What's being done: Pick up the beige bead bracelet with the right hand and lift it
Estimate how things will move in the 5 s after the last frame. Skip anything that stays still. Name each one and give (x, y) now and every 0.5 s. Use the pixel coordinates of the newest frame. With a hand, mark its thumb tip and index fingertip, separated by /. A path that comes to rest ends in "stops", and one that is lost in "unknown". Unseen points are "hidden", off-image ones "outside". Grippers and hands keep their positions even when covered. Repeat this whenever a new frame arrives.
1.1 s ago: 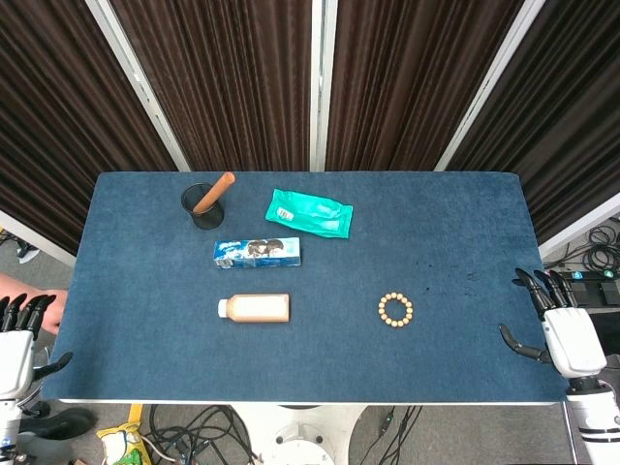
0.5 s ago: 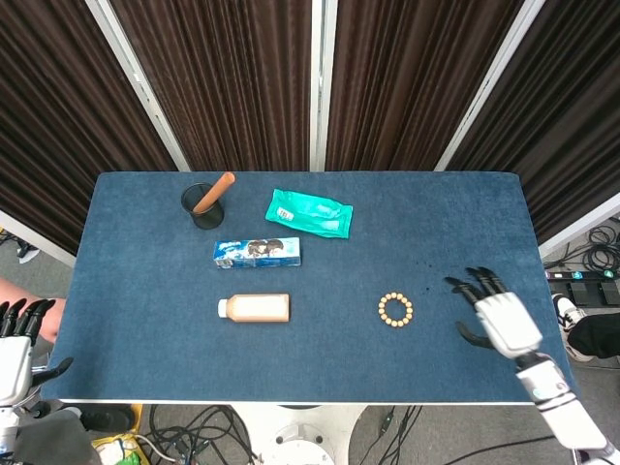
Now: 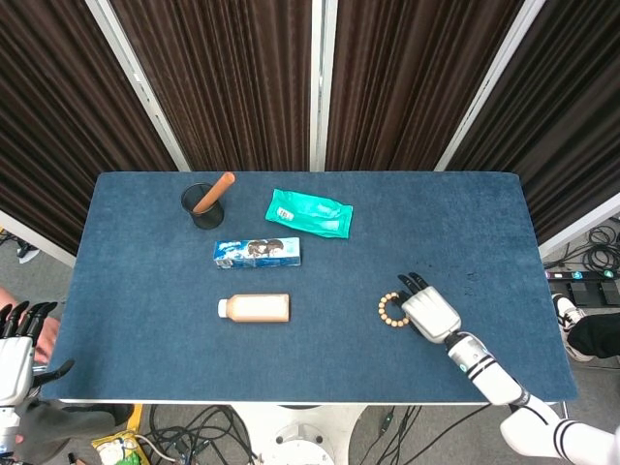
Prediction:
beige bead bracelet: (395, 310) (395, 310) (396, 310) (394, 307) (392, 306) (389, 290) (381, 296) (376, 291) (372, 288) (366, 285) (362, 283)
left robot hand: (74, 360)/(57, 303) (74, 362)/(58, 304) (77, 362)/(60, 305) (77, 362)/(61, 304) (82, 360)/(68, 301) (87, 358)/(76, 299) (90, 360)/(79, 302) stops
right robot hand: (395, 301)/(398, 294) (388, 305)/(392, 292) (395, 309)/(398, 294) (398, 306)/(403, 294) (400, 304)/(396, 299) (397, 289)/(385, 291) (395, 291)/(375, 287) (381, 290)/(366, 283) (370, 303)/(363, 278) (363, 303)/(358, 275) (360, 300)/(355, 274)
human hand on the left: outside (52, 414)/(70, 437) outside (52, 447)/(45, 460) (96, 448)/(92, 458) (62, 449)/(66, 460) outside outside outside outside outside
human hand on the right: (38, 357)/(47, 360) (42, 344)/(52, 339) (41, 360)/(50, 364) (54, 331)/(64, 317) (47, 327)/(62, 314) (31, 325)/(57, 313) outside outside outside outside outside

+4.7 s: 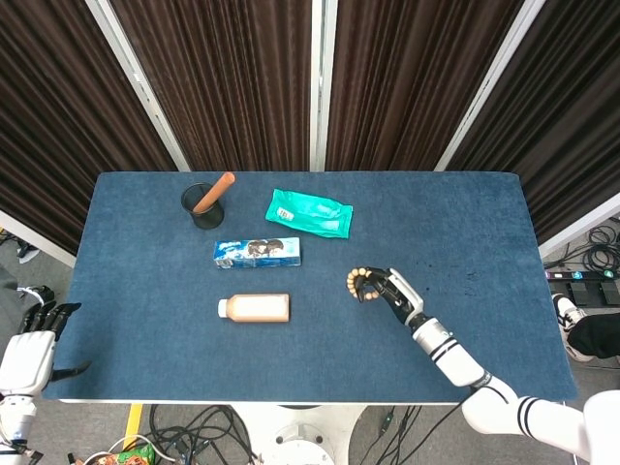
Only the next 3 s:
beige bead bracelet: (363, 284) (361, 282) (361, 278) (362, 271) (362, 274) (356, 295) (353, 301)
left robot hand: (91, 361)/(81, 304) (92, 362)/(82, 304) (92, 362)/(83, 305) (93, 362)/(83, 304) (93, 360)/(84, 302) (94, 359)/(85, 300) (85, 351)/(72, 294)
right robot hand: (360, 301)/(356, 274) (359, 299)/(354, 274) (358, 296)/(353, 272) (357, 292)/(353, 265) (364, 292)/(357, 271) (370, 308)/(367, 259) (466, 300)/(475, 245)

